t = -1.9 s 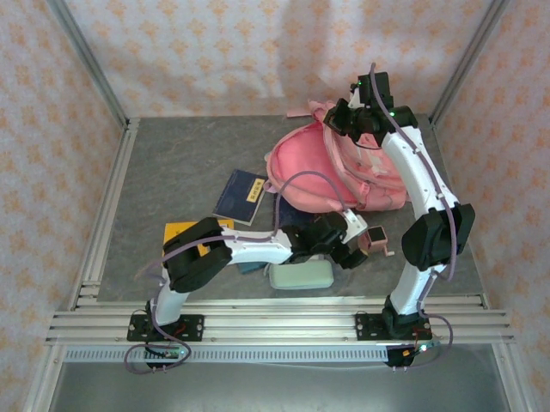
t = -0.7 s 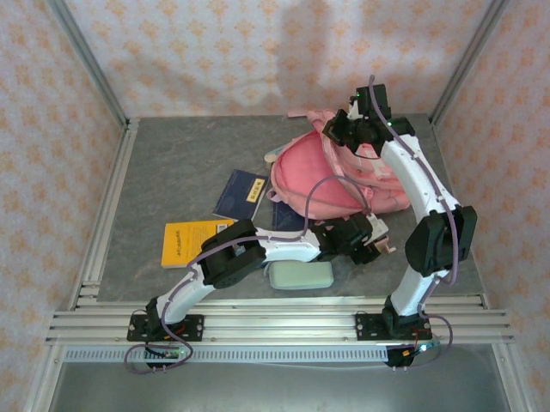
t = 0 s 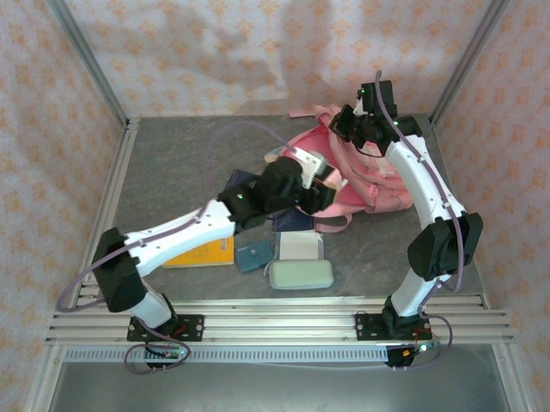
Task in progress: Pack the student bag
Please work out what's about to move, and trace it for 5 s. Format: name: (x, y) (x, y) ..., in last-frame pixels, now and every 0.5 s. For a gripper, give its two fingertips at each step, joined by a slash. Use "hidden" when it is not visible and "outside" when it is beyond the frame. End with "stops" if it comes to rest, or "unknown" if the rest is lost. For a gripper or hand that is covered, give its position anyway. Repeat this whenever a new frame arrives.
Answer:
pink backpack: (345, 167) (346, 163) (348, 166) (349, 168) (357, 173) (372, 178) (377, 187) (380, 191) stops
pink crank pencil sharpener: (328, 182) (297, 167) hidden hidden hidden hidden hidden hidden hidden hidden hidden
blue and cream stapler: (284, 152) hidden hidden hidden (286, 155) (286, 155) (286, 155) (288, 155) (289, 154) (298, 158) (298, 159)
robot's left gripper: (318, 181)/(333, 189) (290, 165)/(305, 161) (334, 163)/(351, 150) (329, 160)/(351, 149) (252, 125)/(288, 122) (228, 142)/(261, 139) (256, 145)/(283, 148) (263, 160)/(288, 162) (268, 165)/(288, 167) (277, 164)/(302, 171) (281, 161)/(301, 165)
robot's right gripper: (332, 126)/(332, 126) (340, 115)/(340, 115) (335, 107)/(335, 107) (344, 110)/(344, 110) (371, 118)/(371, 118) (400, 116)/(400, 116) (373, 142)/(373, 142) (375, 149)/(375, 149) (370, 151)/(370, 151) (366, 152)/(366, 152) (365, 153)/(365, 153)

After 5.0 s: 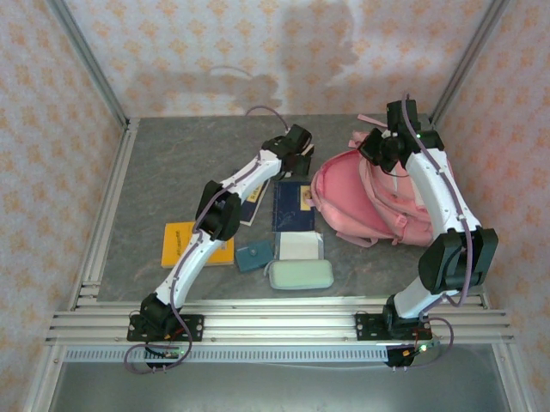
blue and cream stapler: (298, 159) (294, 153) (302, 153) (319, 160) hidden hidden hidden hidden hidden hidden hidden
mint green pencil case: (301, 275) (301, 275) (301, 275) (301, 275) (301, 275) (301, 275) (301, 275) (301, 275) (301, 275) (301, 269) (300, 250)
navy notebook with yellow label: (294, 206) (294, 206) (294, 206) (292, 206) (286, 205) (281, 205) (281, 205) (281, 205) (281, 205) (279, 203) (278, 199)
robot's left gripper: (281, 161)/(301, 165) (283, 162)/(296, 163) (282, 143)/(297, 140) (312, 181)/(327, 179) (341, 182)/(358, 178) (341, 188)/(366, 181) (292, 193)/(321, 204) (286, 245)/(303, 272) (292, 258)/(302, 289) (293, 258)/(299, 281) (289, 240)/(299, 259)
robot's right gripper: (365, 153)/(365, 153) (366, 149)/(366, 149) (373, 141)/(373, 141) (363, 138)/(363, 138) (351, 131)/(351, 131) (351, 133)/(351, 133) (369, 140)/(369, 140) (368, 142)/(368, 142) (366, 145)/(366, 145) stops

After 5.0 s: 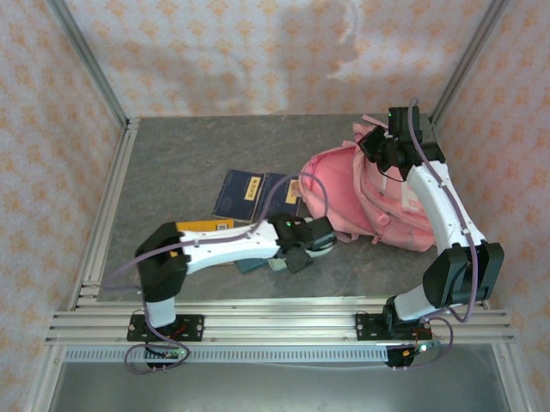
mint green pencil case: (300, 250) (299, 188) (337, 178) (347, 189) (356, 198) (357, 200) stops
teal wallet: (254, 256) (254, 256) (254, 256) (254, 256) (254, 256) (254, 256) (255, 256) (257, 257) (256, 252) (255, 231) (293, 193)
robot's left gripper: (289, 240)/(299, 259) (289, 188)/(307, 196) (329, 183)/(347, 181) (337, 183)/(360, 176) (276, 201)/(305, 199) (248, 247)/(274, 266) (246, 252)/(262, 269) (253, 259)/(259, 266) (256, 254)/(257, 255) (252, 235)/(252, 235) (290, 190)/(290, 190)
robot's right gripper: (364, 146)/(364, 146) (362, 144)/(362, 144) (358, 144)/(358, 144) (358, 143)/(358, 143) (363, 151)/(363, 151) (357, 155)/(357, 155) stops

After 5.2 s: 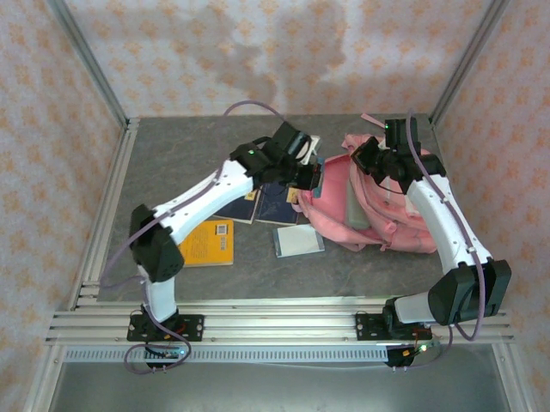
teal wallet: (318, 177) (327, 184) (326, 191) (326, 191) (328, 191) hidden hidden hidden hidden hidden hidden
white notepad in clear sleeve: (299, 240) (299, 240) (299, 240) (299, 240) (299, 240) (299, 240) (299, 240) (298, 240) (295, 239) (289, 239) (284, 235)
robot's left gripper: (316, 180)/(316, 180) (327, 184)/(327, 184) (328, 187)/(346, 187) (285, 184)/(304, 184) (261, 219)/(282, 220) (252, 237)/(272, 235) (262, 243)/(280, 238) (262, 243)/(279, 238) (262, 244)/(279, 238) (264, 243)/(280, 236) (279, 237)/(288, 231)
robot's right gripper: (354, 157)/(354, 157) (354, 156)/(354, 156) (353, 155)/(353, 155) (360, 156)/(360, 156) (358, 154)/(367, 159) (322, 190)/(325, 190) (320, 238)/(320, 238) (322, 236)/(322, 236) (325, 242)/(325, 242) (312, 243)/(312, 243) (310, 244)/(310, 244)

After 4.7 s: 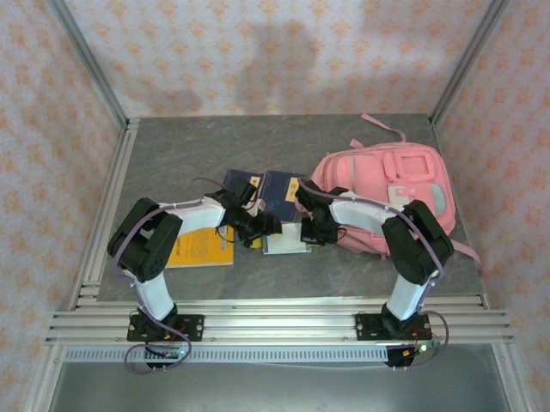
pink backpack: (382, 198) (380, 199) (379, 199) (378, 199) (377, 198) (374, 199) (370, 199) stops
white notepad in clear sleeve: (287, 239) (282, 232) (277, 225) (274, 212) (271, 198) (281, 188) (302, 176) (315, 172) (319, 174) stops
robot's left gripper: (267, 243)/(281, 235) (283, 233)/(286, 231) (272, 225)/(275, 223) (266, 221)/(269, 220) (261, 202)/(265, 201) (276, 186)/(279, 184) (304, 179)/(306, 177) (315, 171)/(317, 168) (320, 173)/(322, 171) (322, 176)/(324, 173) (314, 174)/(316, 172)
robot's right gripper: (312, 243)/(312, 243) (309, 244)/(309, 244) (310, 187)/(327, 189) (337, 174)/(358, 176) (345, 180)/(345, 180) (349, 170)/(349, 170) (339, 163)/(351, 167) (326, 156)/(341, 163) (322, 161)/(337, 168) (334, 167)/(334, 167) (342, 153)/(342, 153)

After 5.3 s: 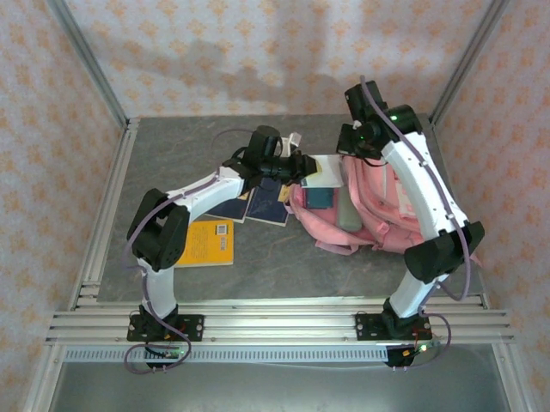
white notepad in clear sleeve: (322, 171) (353, 191) (357, 207) (359, 214) hidden hidden hidden hidden hidden hidden hidden
yellow book: (198, 244) (198, 244) (198, 244) (198, 244) (198, 244) (198, 244) (236, 245) (259, 242) (259, 242) (259, 243) (252, 247)
navy notebook with yellow label: (231, 195) (231, 195) (231, 195) (231, 195) (231, 195) (231, 195) (231, 195) (235, 184) stops
robot's left gripper: (318, 172)/(320, 170) (360, 192)/(363, 190) (355, 197)/(371, 187) (293, 183)/(312, 176) (188, 215)/(210, 202) (168, 242)/(186, 229) (207, 234)/(225, 226) (233, 221)/(251, 214) (221, 249)/(238, 241) (224, 263)/(236, 256) (228, 250)/(238, 243)
robot's right gripper: (351, 149)/(351, 149) (353, 147)/(353, 147) (352, 148)/(352, 148) (348, 158)/(348, 158) (294, 179)/(309, 178) (263, 209)/(273, 208) (259, 231)/(273, 230) (265, 222)/(281, 219) (267, 229)/(281, 227) (266, 230)/(278, 230) (261, 237)/(272, 237)

